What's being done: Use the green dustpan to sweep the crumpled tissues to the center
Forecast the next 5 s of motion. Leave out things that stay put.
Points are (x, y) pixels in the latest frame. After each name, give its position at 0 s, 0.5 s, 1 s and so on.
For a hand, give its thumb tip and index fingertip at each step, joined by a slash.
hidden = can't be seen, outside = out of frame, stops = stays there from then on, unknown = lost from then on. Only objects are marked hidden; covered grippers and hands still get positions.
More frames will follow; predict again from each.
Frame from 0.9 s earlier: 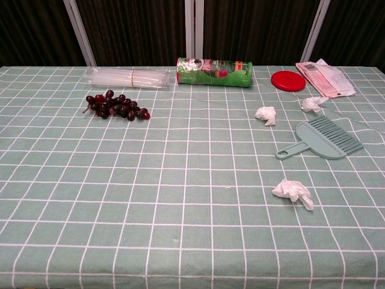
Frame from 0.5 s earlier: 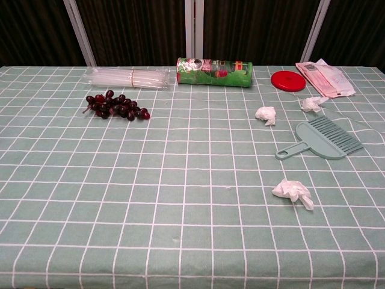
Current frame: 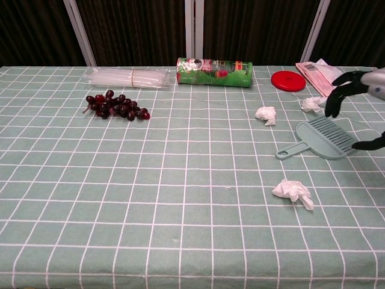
green plastic hand brush: (323, 138) (323, 138) (323, 138) (323, 138) (323, 132) (312, 100) (274, 99) (232, 113) (226, 97) (302, 78) (304, 99)
round crumpled white tissue: (266, 115) (266, 115) (266, 115) (266, 115) (266, 115) (266, 115) (266, 115) (225, 138) (198, 151) (193, 154) (193, 154)
small crumpled white tissue: (313, 104) (313, 104) (313, 104) (313, 104) hidden (313, 104) (313, 104) (313, 104) (313, 104) (313, 104) (298, 108)
right robot hand: (353, 146)/(327, 116) (320, 152)/(301, 133) (299, 157)/(284, 144) (295, 157)/(282, 147) (294, 145)/(283, 136) (292, 85)/(285, 79) (256, 81)/(250, 78) (214, 95)/(208, 92) (209, 79)/(202, 72) (283, 59)/(278, 54) (284, 82)/(280, 79)

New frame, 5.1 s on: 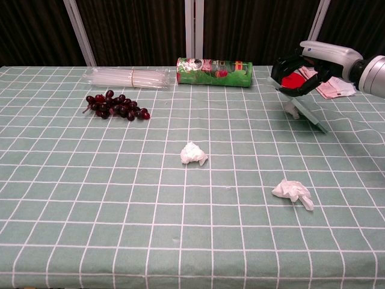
green plastic hand brush: (300, 106) (252, 126) (199, 123) (229, 96) (307, 123) (317, 158) (284, 163) (242, 138) (217, 118) (256, 98) (336, 118)
small crumpled white tissue: (295, 109) (242, 132) (192, 134) stops
large crumpled white tissue: (294, 193) (294, 193) (294, 193) (294, 193) (294, 193) (292, 192) (278, 186) (240, 166) (218, 158) stops
right robot hand: (279, 89)/(276, 86) (233, 110)/(228, 108) (180, 104)/(176, 101) (215, 72)/(209, 67) (301, 87)/(294, 85) (313, 125)/(304, 121) (271, 135)/(268, 129) (226, 111)/(225, 105) (199, 90)/(199, 84) (238, 75)/(235, 69) (302, 117)/(293, 110)

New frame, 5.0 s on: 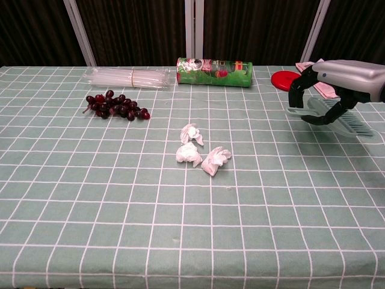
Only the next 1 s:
green plastic hand brush: (336, 118) (324, 128) (324, 128)
right robot hand: (302, 117)/(293, 110) (327, 126)/(306, 97) outside

